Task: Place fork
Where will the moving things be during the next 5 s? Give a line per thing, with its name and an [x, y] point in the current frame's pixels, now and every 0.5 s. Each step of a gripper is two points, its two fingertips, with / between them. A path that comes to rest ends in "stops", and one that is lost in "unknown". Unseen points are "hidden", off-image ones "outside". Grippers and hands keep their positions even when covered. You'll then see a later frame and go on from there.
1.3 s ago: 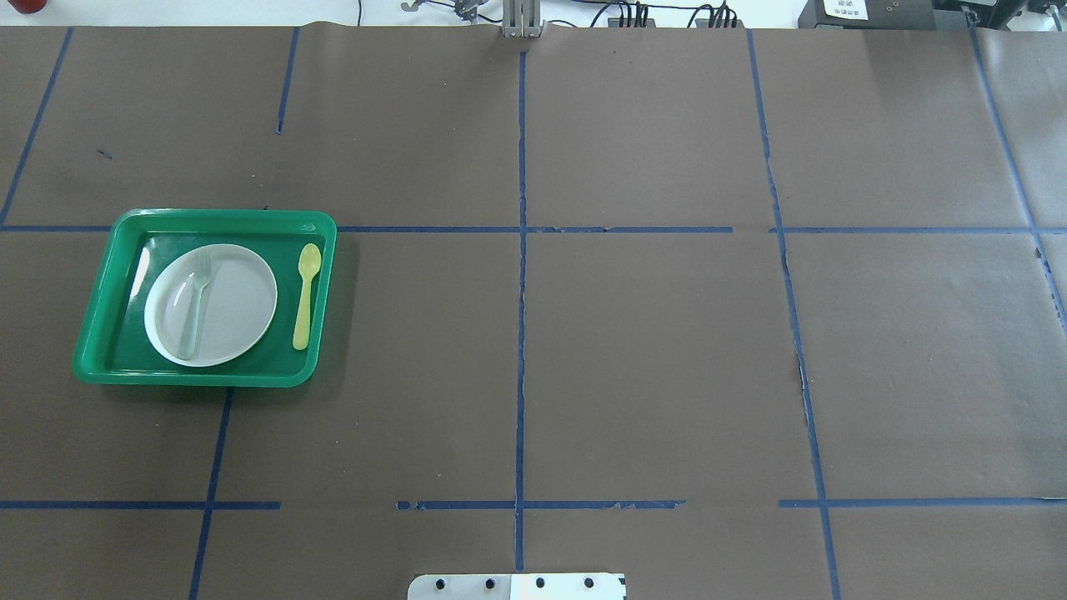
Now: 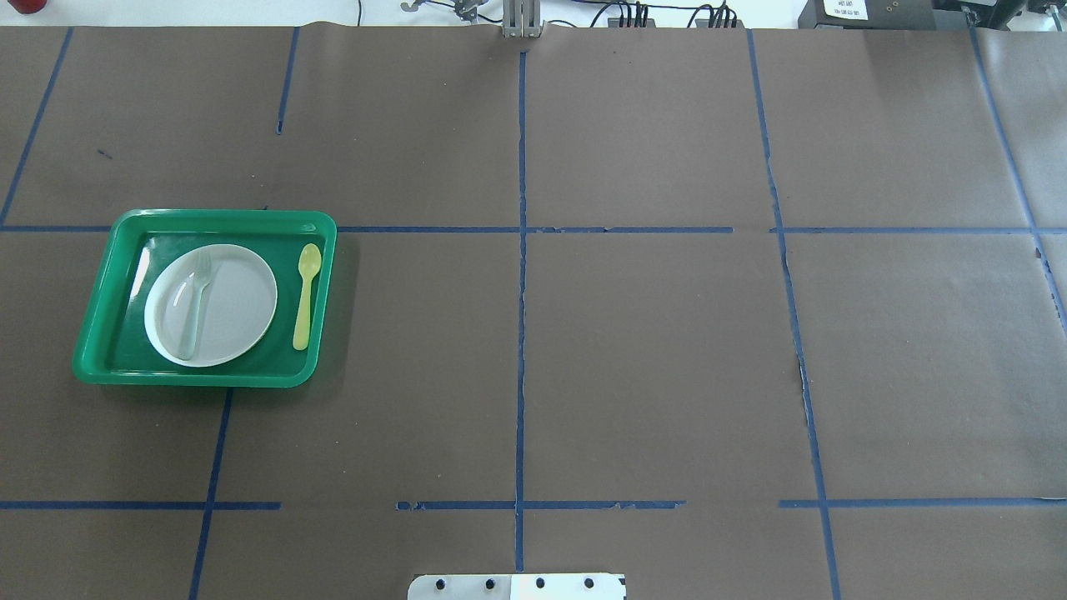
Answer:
pale green plastic fork: [197, 307] [197, 307] [197, 307] [197, 307] [197, 307] [195, 307] [185, 292] [153, 265] [115, 277] [113, 283] [117, 287]
robot's left gripper: outside outside/[56, 225] [119, 262]/[178, 270] [143, 284]/[198, 290] [167, 297]/[218, 302] [177, 301]/[217, 306] [192, 305]/[201, 306] [149, 257]/[159, 258] [111, 276]/[121, 276] stops

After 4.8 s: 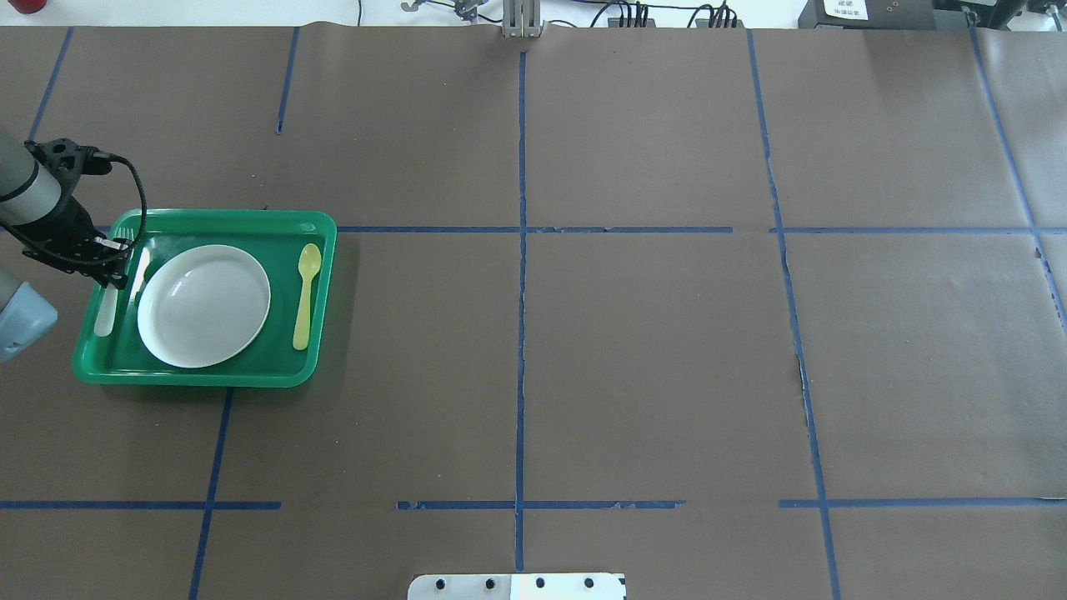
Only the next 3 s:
robot's left gripper: [111, 281]/[122, 281] [98, 273]/[138, 276] [3, 210]/[61, 218] outside outside outside outside

